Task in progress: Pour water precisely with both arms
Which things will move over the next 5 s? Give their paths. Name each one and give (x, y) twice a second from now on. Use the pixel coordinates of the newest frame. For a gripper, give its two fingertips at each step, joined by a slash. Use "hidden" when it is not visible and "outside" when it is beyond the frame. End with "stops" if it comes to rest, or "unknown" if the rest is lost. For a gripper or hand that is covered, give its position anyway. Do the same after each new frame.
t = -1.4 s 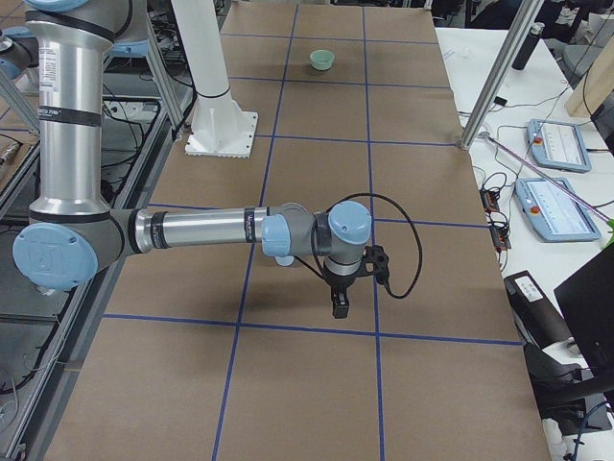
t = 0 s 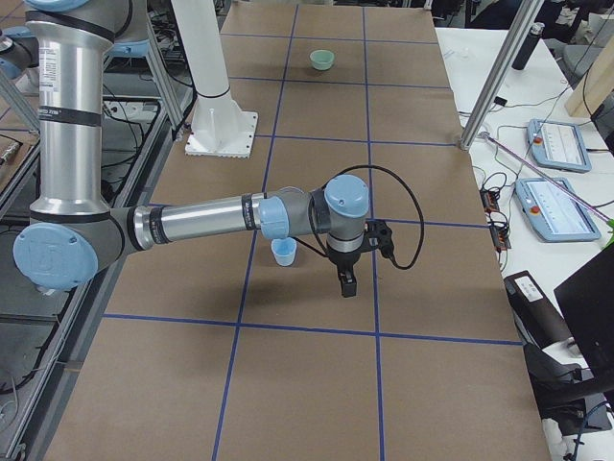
robot's left gripper: outside/(335, 4) outside outside outside outside/(350, 7) (342, 20)/(339, 26) (334, 37)/(332, 42) (332, 44)/(331, 50) (329, 52)/(327, 57) stops
robot's right gripper: (339, 263)/(346, 293) (350, 252)/(361, 281) (357, 247)/(368, 276) (359, 244)/(371, 273) stops

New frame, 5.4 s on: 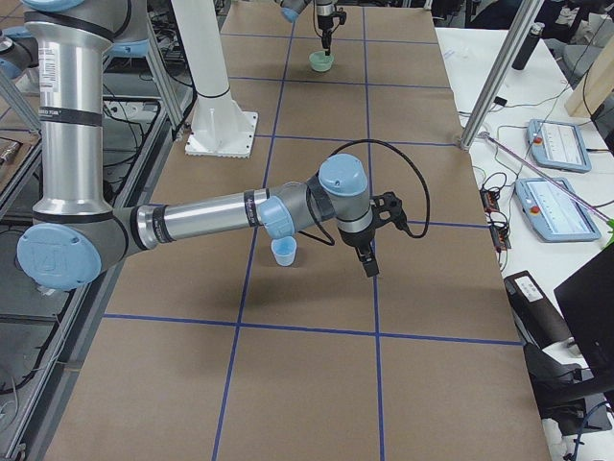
green bowl: (321, 61) (327, 62) (332, 63) (335, 83) (339, 102) (342, 122) (338, 130) stops
robot's left gripper: (328, 56)/(327, 58) (329, 56)/(329, 56) (335, 55)/(335, 56) (350, 69)/(350, 69) (353, 100)/(353, 100) (344, 114)/(344, 115) (340, 120)/(340, 120) (344, 110)/(344, 116) (349, 63)/(345, 72) (354, 17)/(347, 26) outside/(348, 1)
robot's right gripper: (359, 243)/(371, 272) (359, 244)/(371, 273) (359, 244)/(371, 273) (359, 244)/(371, 273) (359, 244)/(371, 273) (359, 244)/(371, 273) (358, 244)/(370, 273) (359, 244)/(370, 273) (359, 231)/(367, 261) (348, 197)/(350, 227) (333, 170)/(331, 198)

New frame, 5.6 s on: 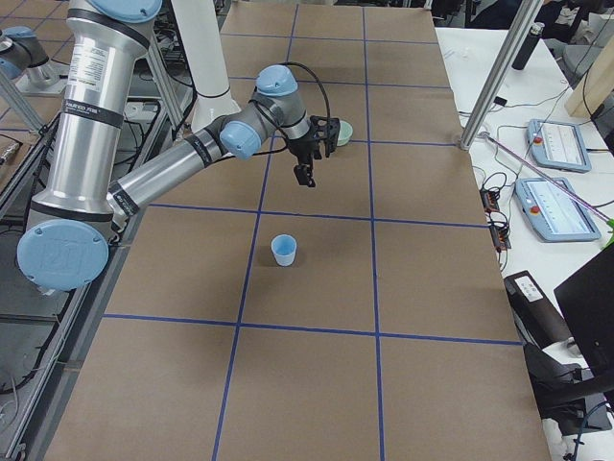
light blue cup: (284, 250) (284, 250) (284, 250) (284, 250) (284, 250) (284, 250) (284, 250) (294, 242) (307, 231) (324, 208) (344, 173)
robot's right gripper: (318, 161)/(312, 186) (308, 172)/(303, 195) (303, 184)/(302, 205) (299, 203)/(303, 225) (285, 215)/(289, 238) (280, 222)/(285, 243) (281, 235)/(284, 245) (285, 240)/(285, 240) (302, 226)/(302, 227) (333, 193)/(333, 193) (345, 164)/(345, 165)

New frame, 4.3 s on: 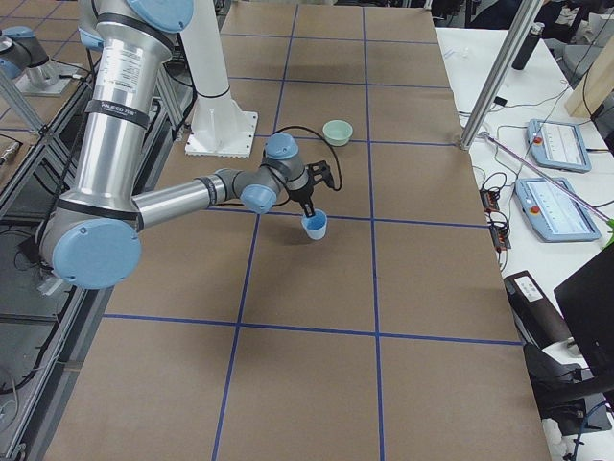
light blue cup: (315, 225) (335, 189) (350, 158) (351, 135) (353, 112) (345, 100) (342, 96) (341, 94) (338, 93) hidden hidden
robot's right gripper: (319, 207)/(319, 208) (343, 178)/(343, 179) (345, 148)/(345, 149) (347, 121)/(348, 121) (347, 101)/(347, 101) (340, 91)/(340, 92) (339, 86)/(339, 87) (338, 84)/(338, 85) (335, 82)/(335, 83) stops

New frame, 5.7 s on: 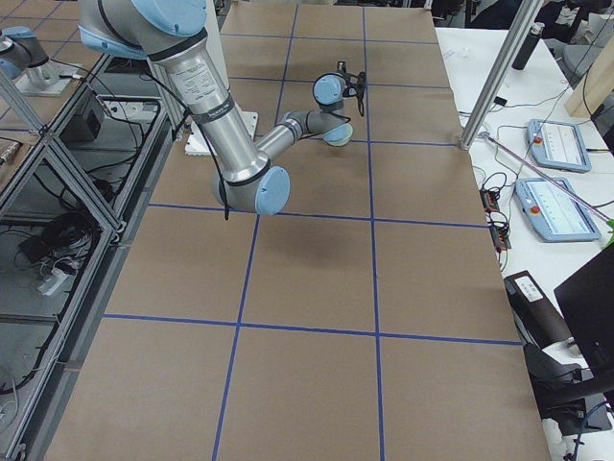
light blue cup: hidden hidden hidden hidden hidden hidden (347, 122) (347, 158) (343, 190) (339, 213) (336, 229)
robot's right gripper: (344, 78)/(344, 78) (344, 78)/(344, 78) (344, 77)/(344, 78) (344, 83)/(344, 84) (347, 95)/(347, 95) (344, 93)/(344, 93) (348, 113)/(348, 114) (349, 144)/(349, 145) (340, 181)/(340, 182) (337, 204)/(337, 205) (334, 220)/(334, 221)

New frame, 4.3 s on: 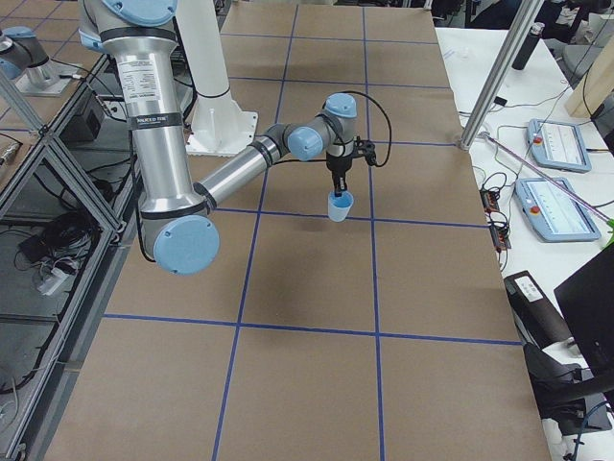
light blue cup: (340, 206) (337, 221) (336, 236) (336, 246) stops
robot's left gripper: outside outside outside outside outside outside outside outside outside outside/(360, 2) (360, 27)/(358, 30)
robot's right gripper: (338, 195)/(338, 196) (336, 214)/(336, 215) (335, 226)/(335, 227) (335, 238)/(335, 238) (334, 239)/(334, 240) (337, 225)/(340, 238) (354, 204)/(360, 227) (372, 218)/(382, 242) (376, 255)/(388, 284) (354, 296)/(365, 329) (339, 314)/(347, 348)

